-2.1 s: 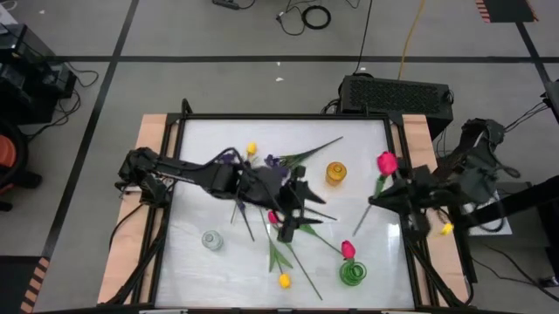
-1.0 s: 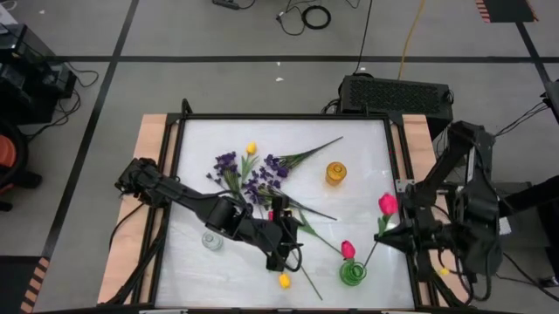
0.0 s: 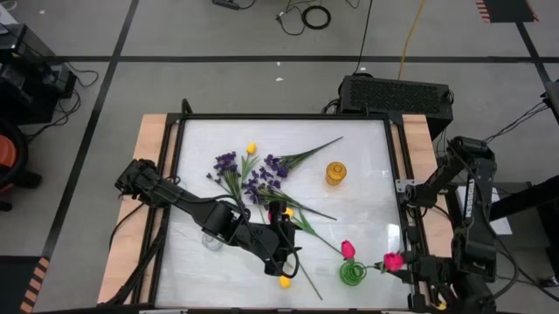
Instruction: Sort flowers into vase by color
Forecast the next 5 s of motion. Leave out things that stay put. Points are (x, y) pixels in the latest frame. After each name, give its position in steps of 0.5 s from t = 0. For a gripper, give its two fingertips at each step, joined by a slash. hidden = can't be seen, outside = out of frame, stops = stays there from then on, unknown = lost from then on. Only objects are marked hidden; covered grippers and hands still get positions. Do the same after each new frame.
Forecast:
pink tulip: (381, 265) (377, 263) (376, 267) (367, 272) (360, 277) stops
robot's left gripper: (302, 229)/(301, 247) (302, 229)/(302, 247) (302, 229)/(301, 247) (302, 229)/(301, 247) (297, 227)/(297, 244) (290, 227)/(290, 244) (292, 230)/(292, 246) (290, 233)/(288, 248) (288, 236)/(284, 245) (286, 231)/(280, 238) (286, 228)/(280, 235)
robot's right gripper: (375, 266)/(375, 266) (373, 263)/(373, 262) (373, 268)/(373, 267) (373, 275)/(372, 269) (378, 287)/(374, 270) (384, 272)/(380, 256) (382, 237)/(381, 226) (364, 205)/(366, 201) stops

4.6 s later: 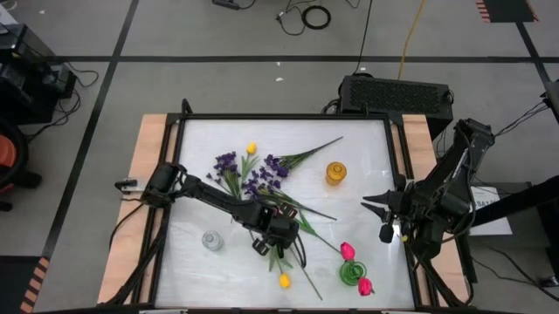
pink tulip: (292, 249) (292, 249) (290, 238) (291, 216) (301, 193) (318, 173) (324, 170) (324, 171) (330, 170) (338, 166) (355, 150)
robot's left gripper: (286, 229)/(280, 236) (285, 229)/(281, 234) (280, 223)/(279, 223) (271, 208)/(271, 209) (287, 175)/(286, 176) (309, 160)/(309, 160) (318, 157)/(318, 157) (320, 158)/(319, 158) (321, 159)/(320, 159) (331, 169)/(327, 176) (332, 170)/(337, 190)
robot's right gripper: (362, 203)/(363, 199) (362, 203)/(363, 199) (362, 203)/(363, 199) (361, 200)/(363, 196) (355, 187)/(356, 183) (340, 181)/(341, 172) (326, 181)/(328, 171) (323, 180)/(323, 172) (321, 179)/(321, 178) (336, 175)/(336, 175) (348, 160)/(348, 159)

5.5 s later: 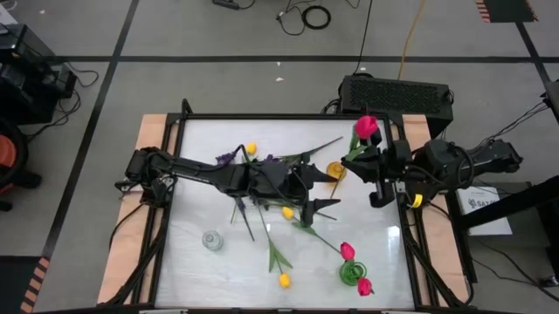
pink tulip: (353, 154) (352, 154) (352, 158) (355, 162) (354, 161) (351, 165) (353, 165) (364, 170) (385, 168) (383, 188) (382, 208)
robot's left gripper: (338, 181)/(340, 201) (337, 182)/(338, 190) (332, 189)/(332, 190) (328, 187)/(328, 188) (325, 186)/(325, 187) (323, 187)/(323, 188) (323, 188)/(323, 189) (314, 196)/(316, 212) (300, 212)/(304, 230) (290, 211)/(294, 228) (286, 213)/(290, 230)
robot's right gripper: (342, 161)/(342, 160) (341, 161)/(341, 160) (339, 169)/(338, 164) (343, 173)/(342, 165) (340, 172)/(340, 169) (335, 175)/(334, 171) (336, 172)/(336, 172) (352, 183)/(352, 183) (378, 181)/(378, 181) (369, 205)/(369, 205) (373, 220)/(373, 219)

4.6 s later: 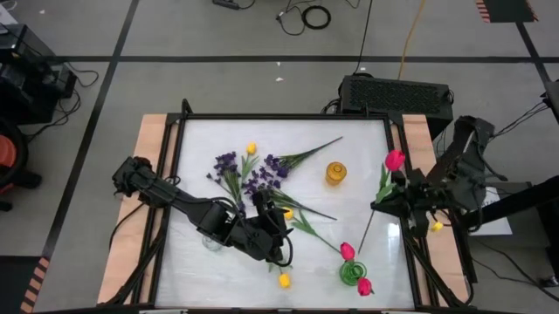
pink tulip: (382, 194) (382, 211) (383, 224) (378, 235) (373, 243) (371, 242) (363, 240) (360, 242) (359, 245) (358, 251) (361, 257)
robot's right gripper: (371, 207)/(371, 207) (373, 224)/(373, 224) (374, 234)/(374, 234) (370, 241)/(370, 241) (365, 253)/(365, 249) (369, 266)/(366, 247) (366, 258)/(364, 247) (359, 251)/(359, 241) (359, 248)/(359, 248) (357, 259)/(356, 257) (367, 269)/(365, 259)

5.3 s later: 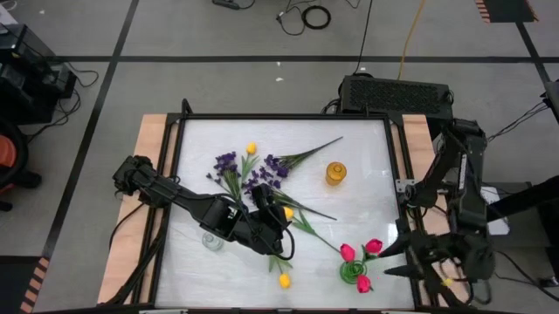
robot's left gripper: (287, 204)/(291, 221) (287, 205)/(290, 222) (294, 194)/(297, 210) (285, 169)/(288, 185) (269, 133)/(273, 148) (263, 137)/(271, 148) (246, 147)/(256, 156) (246, 157)/(255, 164) (244, 161)/(253, 168) (244, 163)/(252, 170) (247, 165)/(249, 167)
robot's right gripper: (385, 272)/(379, 258) (384, 204)/(385, 191) (373, 153)/(374, 150) (363, 138)/(364, 137) (368, 139)/(369, 138) (366, 142)/(367, 141) (377, 130)/(378, 129) (376, 131)/(377, 130) (373, 132)/(374, 131) stops

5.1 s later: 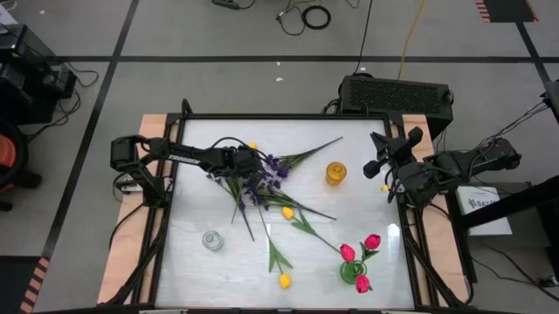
yellow tulip: (245, 178) (245, 178) (245, 175) (248, 160) (241, 140) (233, 123) (229, 130) (228, 141) stops
robot's left gripper: (247, 165)/(249, 167) (243, 163)/(251, 169) (245, 165)/(250, 169) (254, 155)/(255, 155) (248, 126)/(249, 127) (243, 121)/(243, 122) (235, 131)/(235, 133) (234, 145)/(233, 147) (238, 146)/(238, 148) (240, 145)/(240, 147) (241, 142)/(239, 156)
robot's right gripper: (371, 134)/(372, 133) (371, 134)/(372, 133) (371, 134)/(372, 133) (371, 134)/(372, 133) (366, 137)/(367, 136) (353, 128)/(354, 127) (267, 172)/(267, 169) (244, 179)/(245, 164) (242, 174)/(243, 158) (242, 168)/(242, 165) (245, 164)/(245, 164)

